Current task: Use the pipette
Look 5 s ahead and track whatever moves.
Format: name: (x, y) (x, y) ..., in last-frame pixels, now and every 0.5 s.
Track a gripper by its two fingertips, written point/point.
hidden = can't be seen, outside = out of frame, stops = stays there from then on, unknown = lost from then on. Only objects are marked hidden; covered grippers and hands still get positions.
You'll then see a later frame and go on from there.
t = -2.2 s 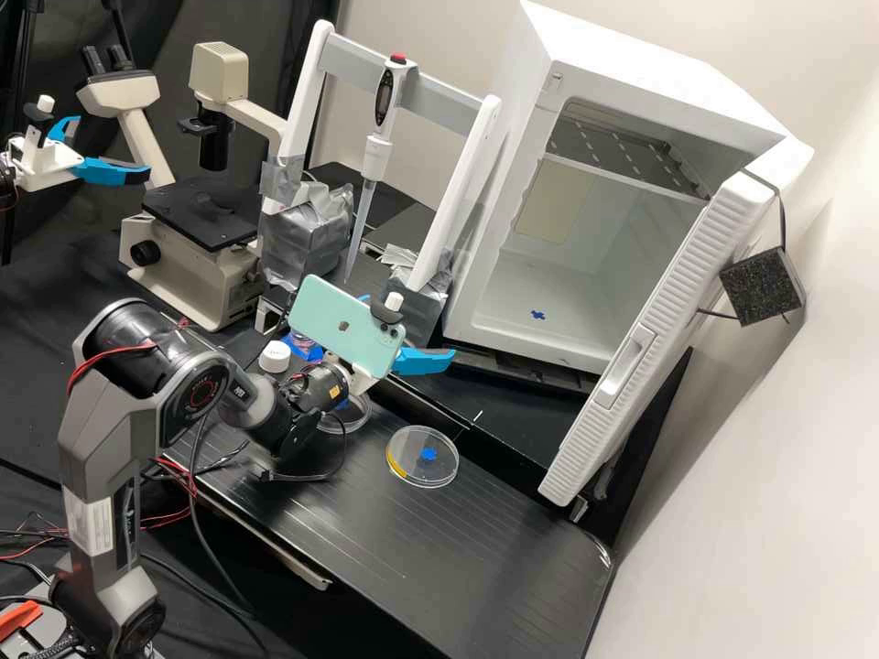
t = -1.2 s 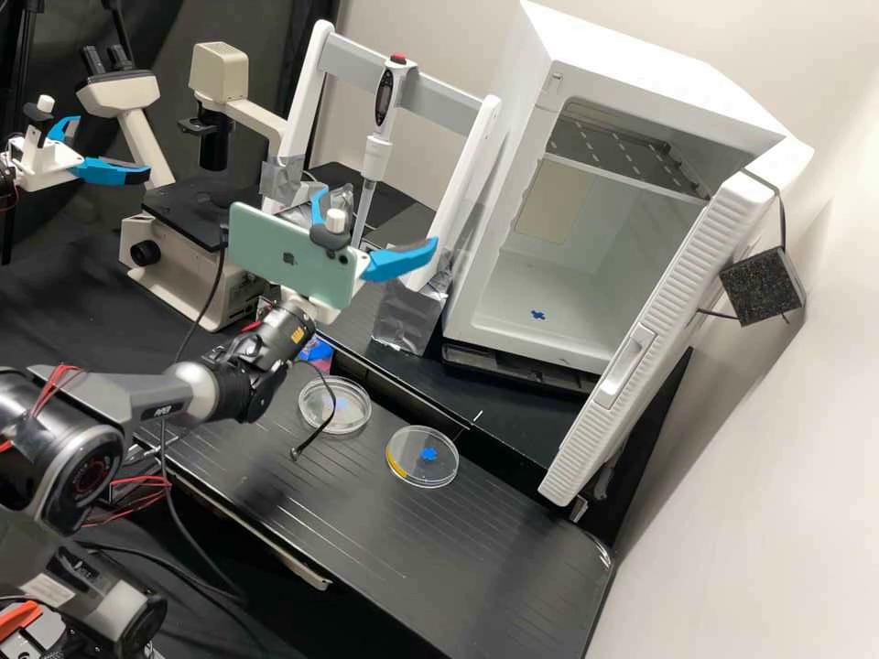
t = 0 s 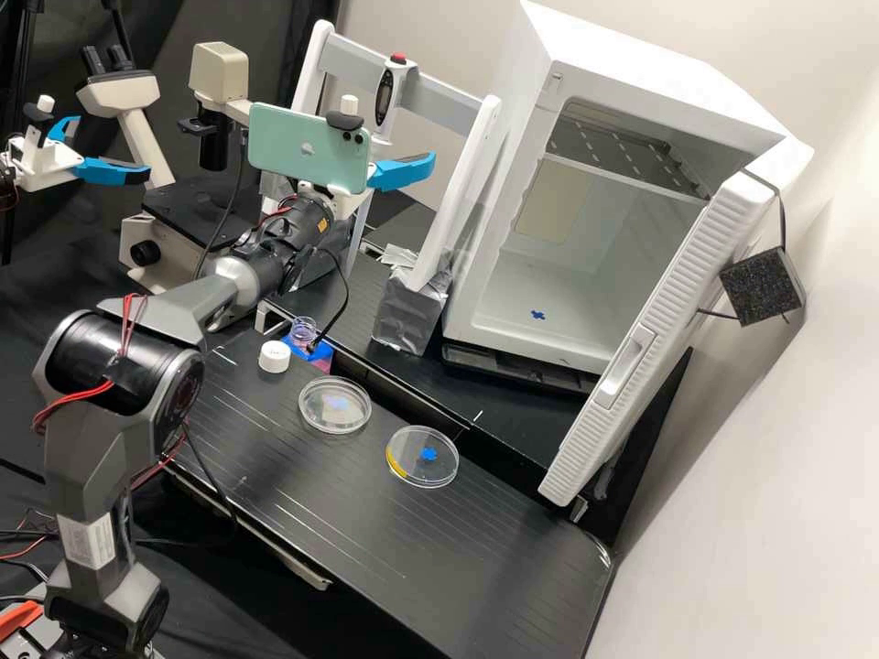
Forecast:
white pipette with red button: (376, 157) (376, 157) (376, 157) (377, 157) (379, 158) (380, 158) (382, 153) (383, 145) (385, 136) (380, 149) (371, 175)
robot's right gripper: (398, 144)/(372, 136) (410, 154)/(384, 146) (412, 150)/(387, 142) (405, 150)/(379, 142) (404, 150)/(379, 142) (401, 149)/(376, 142) (388, 142)/(362, 135) (383, 139)/(357, 131) (398, 131)/(372, 120) (400, 138)/(374, 125) (395, 174)/(369, 158)

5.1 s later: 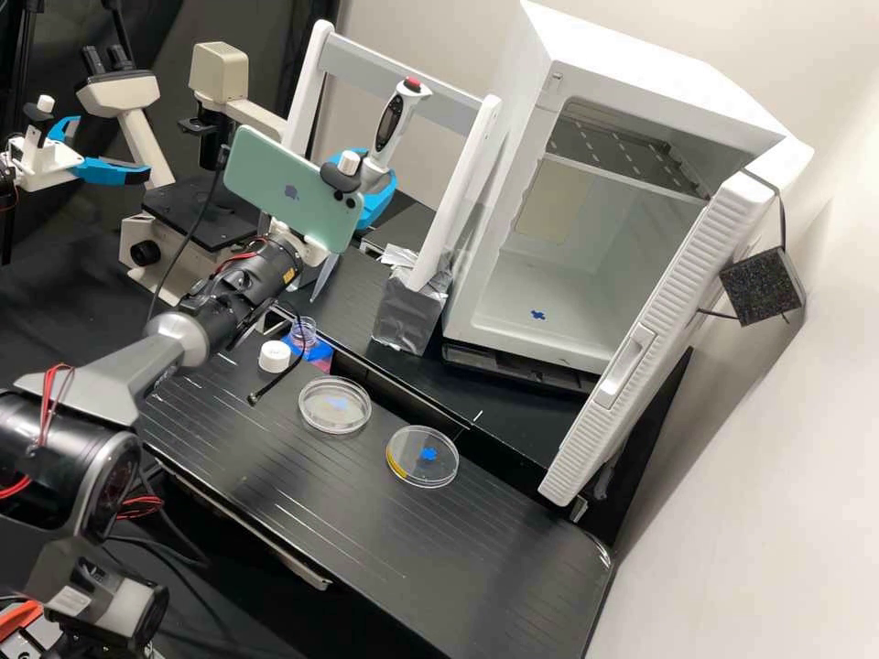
white pipette with red button: (369, 180) (357, 182) (346, 188) (338, 210) (335, 239) (324, 250) (316, 249) (319, 212) (337, 210) (351, 231) (355, 249)
robot's right gripper: (389, 177)/(363, 160) (365, 171)/(339, 156) (366, 185)/(340, 170) (356, 204)/(330, 191) (353, 237)/(329, 223) (327, 244)/(303, 231) (329, 253)/(304, 239) (334, 208)/(308, 193) (341, 206)/(311, 194) (387, 257)/(358, 239) (385, 277)/(355, 259)

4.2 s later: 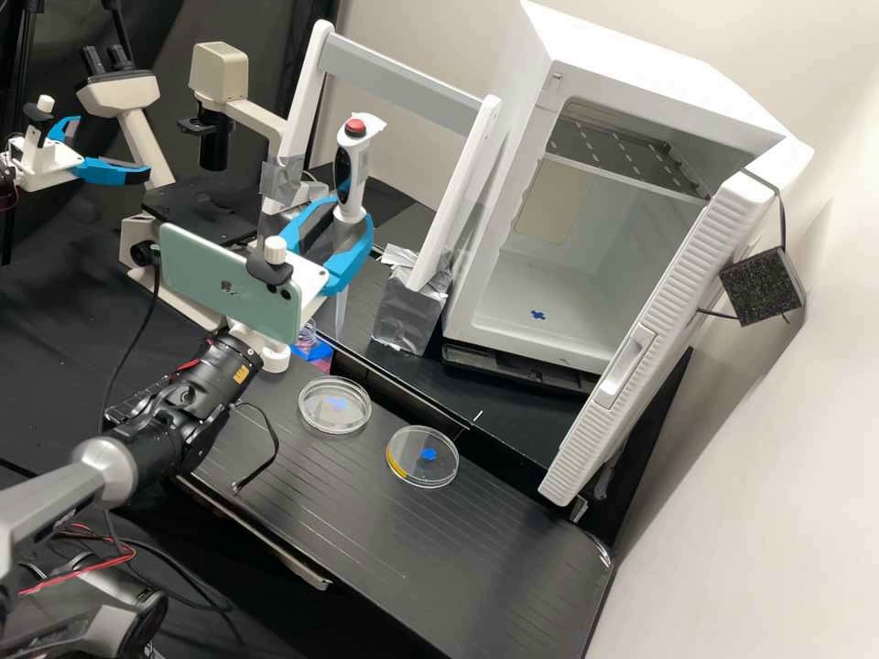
white pipette with red button: (349, 220) (353, 238) (357, 257) (354, 258) (338, 233) (351, 167) (360, 121) (351, 117) (342, 126) (354, 126) (360, 136)
robot's right gripper: (363, 223)/(333, 209) (388, 268)/(359, 251) (374, 270)/(344, 253) (371, 271)/(340, 255) (355, 244)/(323, 230) (348, 157)/(316, 149) (391, 109)/(361, 100) (383, 124)/(355, 114) (354, 122)/(325, 113) (378, 111)/(350, 100) (392, 129)/(365, 117)

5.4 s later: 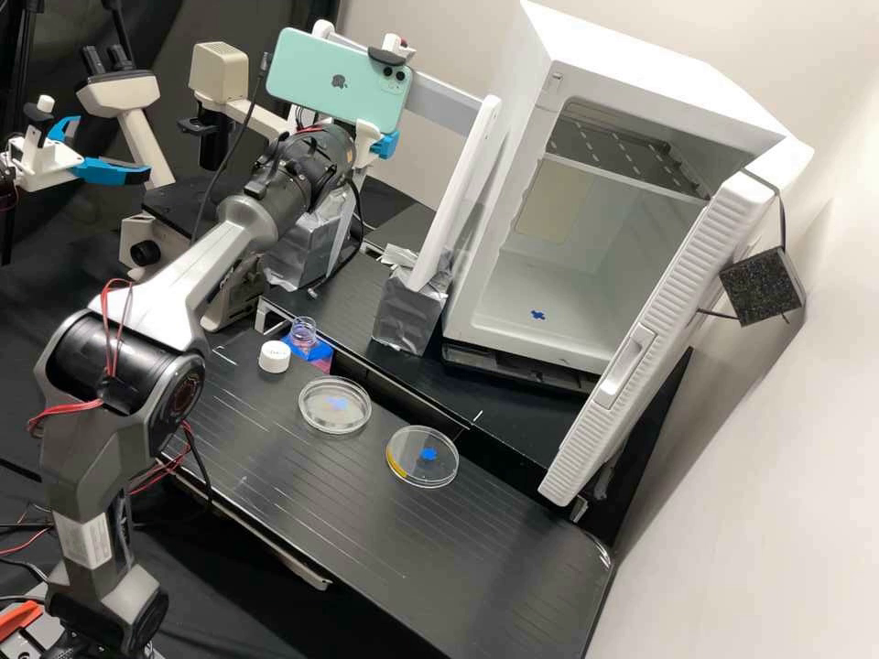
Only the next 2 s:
robot's right gripper: (391, 130)/(364, 119) (388, 131)/(362, 121) (420, 150)/(320, 111) (430, 151)/(331, 113) (444, 159)/(341, 110)

